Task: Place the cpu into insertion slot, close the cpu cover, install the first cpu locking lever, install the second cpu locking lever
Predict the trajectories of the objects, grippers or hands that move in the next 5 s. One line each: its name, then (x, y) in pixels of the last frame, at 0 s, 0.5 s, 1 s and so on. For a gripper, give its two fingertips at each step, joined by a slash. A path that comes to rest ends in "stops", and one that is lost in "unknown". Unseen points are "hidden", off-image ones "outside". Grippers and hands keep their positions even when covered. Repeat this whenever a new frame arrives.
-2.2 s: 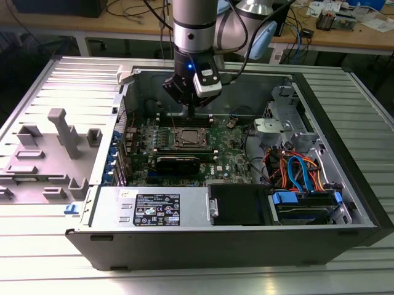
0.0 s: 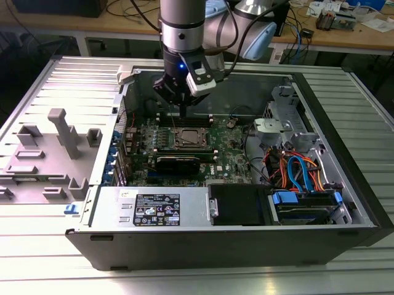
gripper: (183, 116)/(183, 116) (183, 116)/(183, 116) (183, 116)/(182, 116) (182, 116)/(182, 116) (182, 116)/(182, 116) (177, 115)/(177, 115) (171, 115)/(170, 115) (164, 115)/(164, 115) (163, 114)/(163, 114) stops

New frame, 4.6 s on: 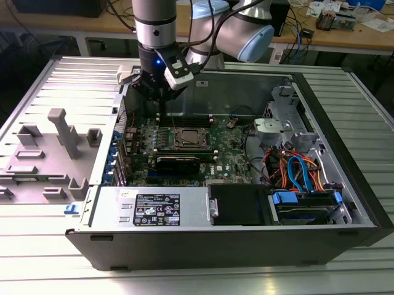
metal CPU locking lever: (172, 117) (172, 117) (172, 117) (172, 117) (173, 117) (174, 117) (180, 119) (185, 120) stops
gripper: (163, 111)/(163, 111) (163, 111)/(163, 111) (165, 111)/(164, 111) (166, 111)/(166, 111) (168, 111)/(168, 111) (170, 112)/(170, 112) (173, 112)/(173, 112) (175, 112)/(175, 112) stops

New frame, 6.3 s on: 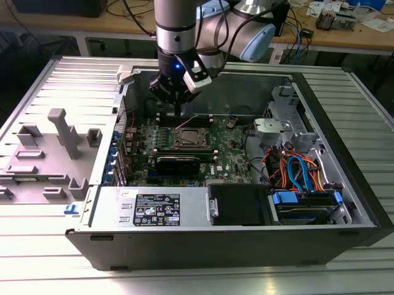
gripper: (178, 113)/(177, 113) (178, 114)/(178, 114) (178, 114)/(178, 114) (178, 114)/(178, 114) (179, 114)/(179, 114) (180, 114)/(180, 114) (183, 115)/(183, 115) (186, 116)/(186, 116) (188, 118)/(188, 118) (190, 119)/(190, 119) (192, 120)/(192, 120)

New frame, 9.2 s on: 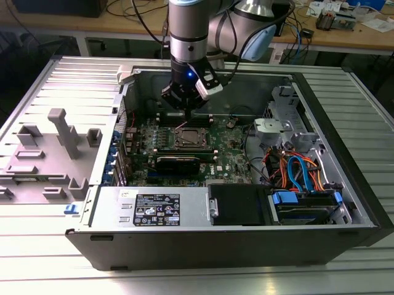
gripper: (187, 119)/(187, 119) (189, 120)/(189, 120) (191, 121)/(191, 121) (192, 122)/(191, 122) (193, 123)/(192, 123) (194, 124)/(194, 124) stops

